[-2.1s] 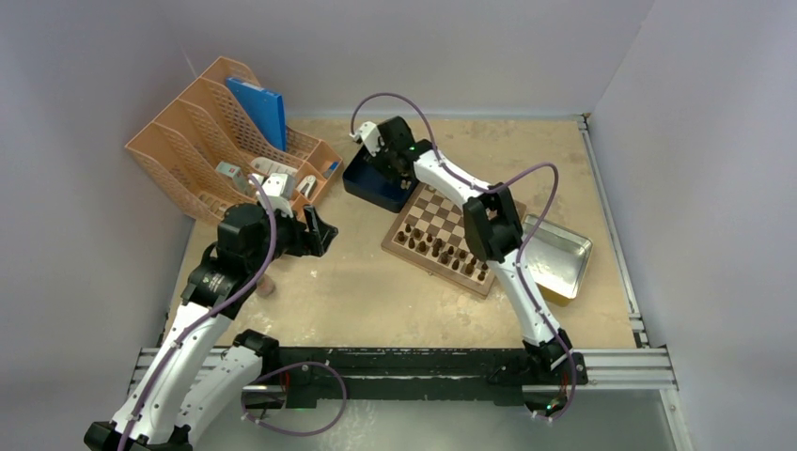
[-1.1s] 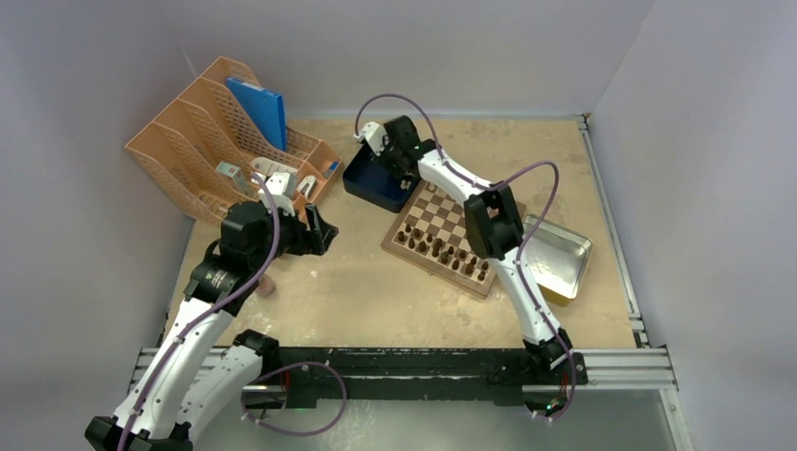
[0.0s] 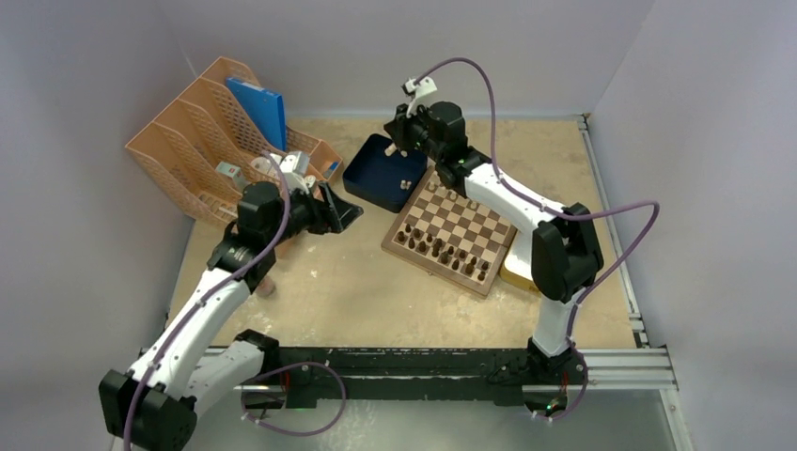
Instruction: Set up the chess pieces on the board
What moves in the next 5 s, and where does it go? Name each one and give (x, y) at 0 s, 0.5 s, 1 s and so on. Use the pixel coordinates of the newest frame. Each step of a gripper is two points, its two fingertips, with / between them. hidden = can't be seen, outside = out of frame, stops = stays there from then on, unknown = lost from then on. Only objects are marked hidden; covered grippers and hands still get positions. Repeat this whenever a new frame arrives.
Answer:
light wooden chess piece: (391, 150) (389, 151) (390, 158) (385, 162) (383, 166) (380, 169) stops
light wooden chess piece: (402, 151) (400, 154) (401, 163) (395, 167) (393, 171) (390, 175) (389, 177) (389, 179) (389, 181) (384, 173) (382, 170)
light wooden chess piece: hidden (395, 145) (396, 149) (391, 153) (388, 158) (385, 162) (384, 164) (383, 166) (377, 162) (367, 156) (365, 156)
robot's left gripper: (339, 207)/(361, 209) (362, 192)/(375, 184) (372, 184)/(380, 177) (370, 162)/(381, 164) (378, 166)/(386, 167) (380, 162)/(385, 162) (379, 157)/(384, 157) (380, 158)/(382, 158) (378, 165)/(380, 164) (368, 159)/(369, 157) (364, 156)/(364, 154)
robot's right gripper: (386, 125)/(389, 124) (389, 125)/(391, 124) (392, 132)/(394, 132) (386, 136)/(388, 136) (381, 144)/(383, 143) (378, 148)/(379, 147) (376, 147)/(377, 146) (375, 148)/(376, 147) (376, 152)/(382, 149) (398, 162)/(405, 154) (408, 187)/(416, 174)

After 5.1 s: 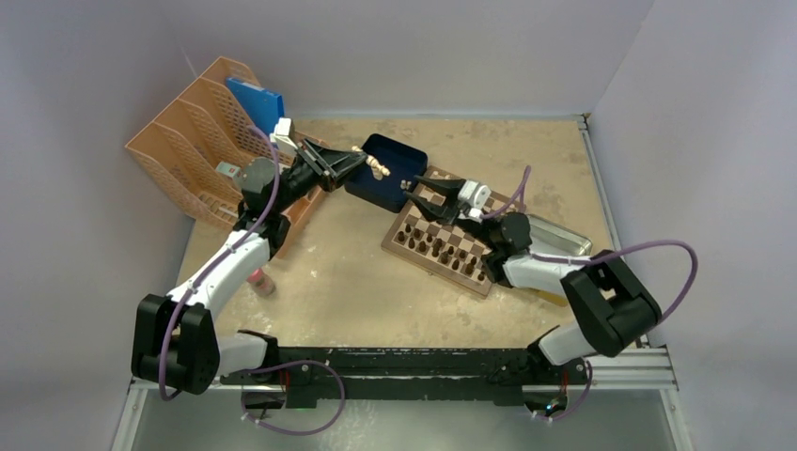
light wooden chess piece: (376, 173) (377, 175) (378, 176) (379, 178) (379, 182) (377, 182) (408, 172) (437, 151) hidden hidden hidden
light wooden chess piece: (382, 169) (382, 171) (382, 172) (382, 173) (382, 177) (381, 177) (372, 173) (354, 187) (341, 212) (339, 224) (339, 225)
light wooden chess piece: (365, 156) (364, 157) (364, 159) (364, 161) (364, 164) (364, 164) (353, 159) (338, 172) (329, 196) (329, 208) (329, 209)
robot's left gripper: (364, 156)/(364, 153) (365, 161)/(364, 158) (364, 161)/(364, 158) (364, 162)/(364, 159) (365, 165)/(364, 162) (364, 165)/(364, 162) (356, 162)/(356, 160) (338, 169)/(340, 169) (331, 200)/(334, 202) (329, 210)/(333, 212) (330, 211)/(334, 214)
robot's right gripper: (405, 190)/(413, 177) (381, 204)/(389, 192) (377, 198)/(386, 186) (375, 194)/(383, 183) (374, 190)/(380, 181) (375, 186)/(376, 185) (400, 203)/(401, 201) (432, 136)/(434, 135) (455, 181)/(457, 181) (464, 223)/(466, 223) (465, 234)/(466, 234)

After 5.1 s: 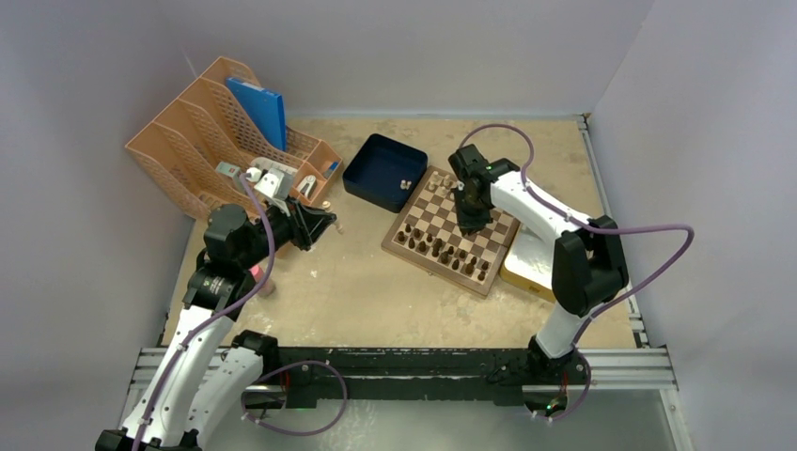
light wooden chess piece: (329, 209) (330, 210) (330, 211) (331, 211) (332, 211) (335, 213) (340, 217) stops
robot's right gripper: (466, 233)/(467, 233) (469, 228)/(471, 228) (473, 228)/(477, 228) (473, 225)/(479, 225) (474, 213)/(481, 213) (478, 214)/(485, 216) (469, 225)/(476, 227) (472, 225)/(478, 228) (469, 229)/(474, 232) (469, 227)/(471, 228) (474, 208)/(475, 208)

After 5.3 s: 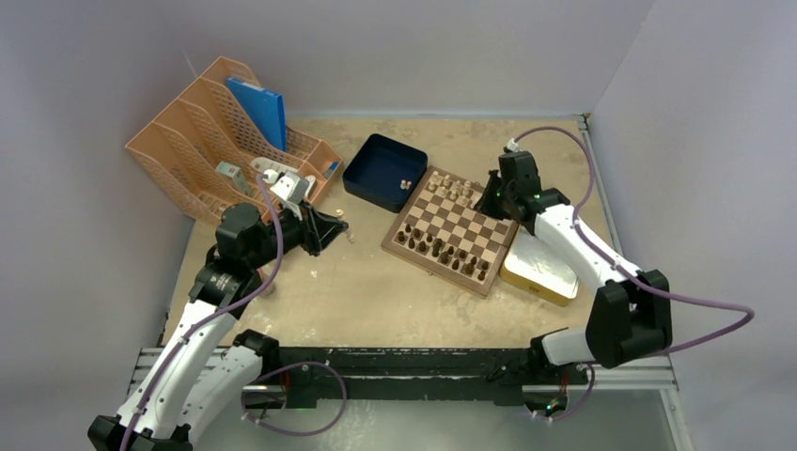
light wooden chess piece: (478, 204) (410, 227) (370, 227) (359, 207) (360, 201) (379, 196) (420, 187) (460, 188) (496, 204) stops
light wooden chess piece: (350, 235) (363, 209) (376, 197) (368, 196) (365, 196) (360, 200) (352, 208) (348, 220) (351, 233) stops
light wooden chess piece: (342, 218) (355, 191) (365, 178) (361, 182) (358, 183) (354, 186) (345, 193) (341, 202) (345, 216) stops
robot's left gripper: (343, 220)/(346, 222) (357, 193)/(361, 194) (366, 180)/(370, 181) (364, 185)/(368, 186) (361, 188)/(364, 188) (360, 188)/(364, 188) (346, 192)/(350, 192) (345, 210)/(349, 212) (346, 218)/(349, 220) stops
robot's right gripper: (477, 207)/(478, 208) (411, 235)/(412, 235) (375, 232)/(376, 231) (361, 214)/(362, 214) (362, 205)/(363, 205) (366, 200)/(367, 199) (391, 198)/(392, 198) (465, 186)/(466, 186) (500, 204)/(501, 204) stops

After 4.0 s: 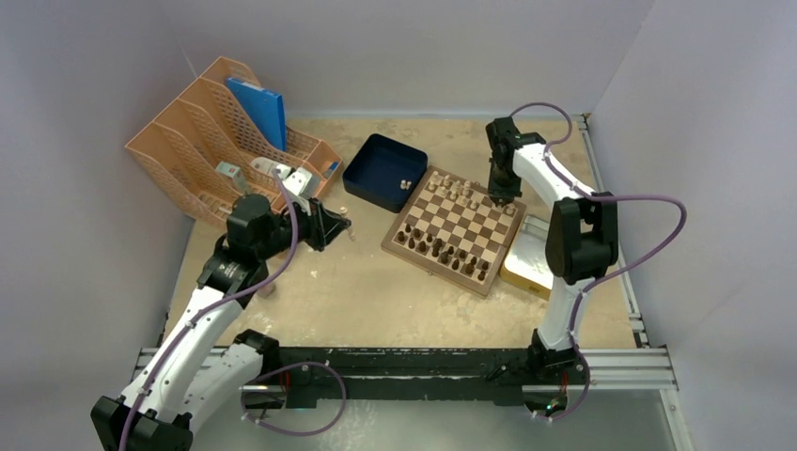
light wooden chess piece: (351, 233) (351, 233) (351, 233) (351, 233) (351, 233) (351, 233) (355, 228) (361, 220) (367, 212) (371, 202) (375, 203)
light wooden chess piece: (345, 216) (345, 216) (345, 216) (345, 216) (345, 216) (345, 216) (347, 211) (349, 202) (352, 194) (352, 185) (355, 186)
robot's left gripper: (346, 218)/(349, 220) (346, 218)/(350, 221) (346, 219)/(350, 221) (346, 219)/(350, 221) (346, 219)/(350, 221) (346, 219)/(349, 221) (346, 219)/(349, 221) (350, 220)/(353, 222) (355, 198)/(358, 198) (353, 185)/(354, 182) (359, 190)/(360, 186)
robot's right gripper: (501, 204)/(502, 204) (504, 204)/(505, 204) (500, 203)/(501, 203) (499, 201)/(502, 201) (499, 197)/(503, 198) (501, 197)/(502, 197) (502, 196)/(506, 196) (499, 172)/(504, 173) (421, 174)/(428, 170) (405, 209)/(413, 196) (380, 214)/(388, 203)

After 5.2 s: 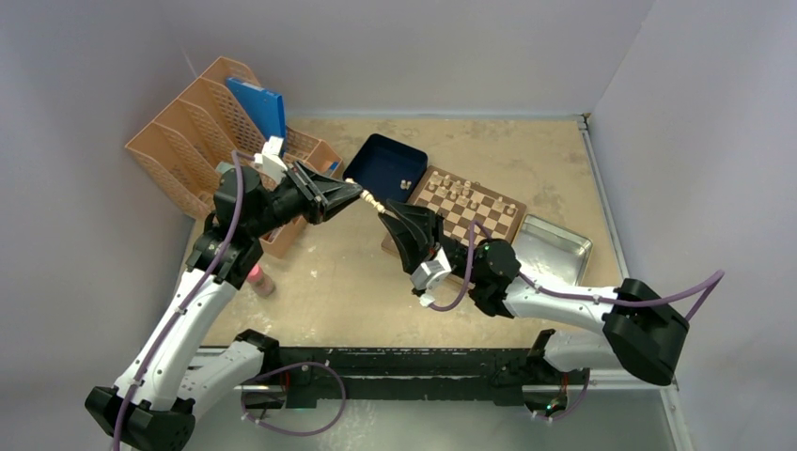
light wooden chess piece: (376, 204) (377, 203) (391, 184) (430, 128) hidden hidden (487, 201) stops
light wooden chess piece: (356, 187) (355, 187) (349, 186) (342, 202) (347, 222) (350, 234) (350, 234) (350, 234) (350, 235) (351, 235) (355, 240)
robot's left gripper: (359, 190)/(360, 187) (360, 191)/(361, 188) (348, 183)/(350, 181) (348, 209)/(351, 212) (355, 233)/(357, 238) (353, 236)/(355, 240) (353, 236)/(355, 240) (353, 236)/(355, 240) (353, 236)/(356, 241) (354, 237)/(356, 242) (358, 241)/(360, 246)
robot's right gripper: (378, 213)/(384, 203) (378, 211)/(380, 209) (395, 196)/(396, 193) (445, 130)/(447, 129) (480, 170)/(482, 170) (487, 187)/(489, 187) (490, 193)/(492, 193) (490, 197)/(492, 197) (489, 196)/(493, 197) (487, 197)/(494, 198) (491, 187)/(499, 189)

